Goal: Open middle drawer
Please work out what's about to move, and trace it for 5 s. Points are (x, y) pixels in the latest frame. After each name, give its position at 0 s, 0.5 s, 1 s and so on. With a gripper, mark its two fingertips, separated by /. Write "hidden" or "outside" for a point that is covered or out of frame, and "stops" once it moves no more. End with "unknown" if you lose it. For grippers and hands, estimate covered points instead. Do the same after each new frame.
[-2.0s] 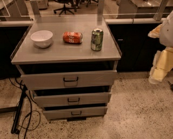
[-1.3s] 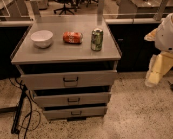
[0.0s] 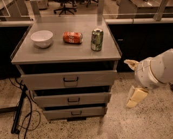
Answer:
robot gripper: (124, 61)/(128, 107) (112, 75)/(114, 116) (103, 89)/(104, 125) (102, 86)/(102, 121) (99, 77)/(96, 109) (99, 75)/(96, 104) (101, 75)/(98, 108) (100, 89)/(99, 124) (105, 97)/(105, 134) (104, 96)/(103, 130) (102, 94)/(100, 127)

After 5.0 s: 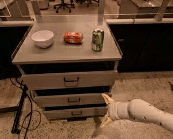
gray drawer with black handle: (73, 99) (73, 99) (73, 99) (73, 99) (73, 99) (73, 99) (73, 100) (73, 102) stops
robot gripper: (102, 94)/(100, 127) (98, 90)/(96, 119) (96, 90)/(94, 119) (94, 91)/(92, 117) (93, 91)/(90, 114) (92, 92)/(89, 109) (91, 94)/(89, 102) (90, 98)/(89, 104) (90, 100)/(89, 105) stops

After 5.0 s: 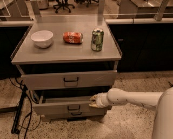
gray drawer with black handle: (73, 103) (73, 103) (73, 103) (73, 104) (73, 105) (73, 105) (73, 105) (73, 105) (73, 105) (73, 105) (72, 109)
robot gripper: (90, 99)/(89, 105) (90, 95)/(89, 108) (90, 94)/(88, 109) (92, 101)/(91, 108) (93, 104)/(92, 109) (93, 104)/(93, 110) (93, 104)/(92, 110) (94, 101)/(92, 111) (94, 102)/(93, 112) (95, 104)/(94, 112) (97, 112)/(96, 118)

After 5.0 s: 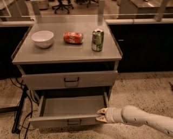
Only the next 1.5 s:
robot gripper: (97, 112)/(96, 118) (97, 112)/(96, 118) (97, 112)/(96, 118) (100, 103)/(97, 127)

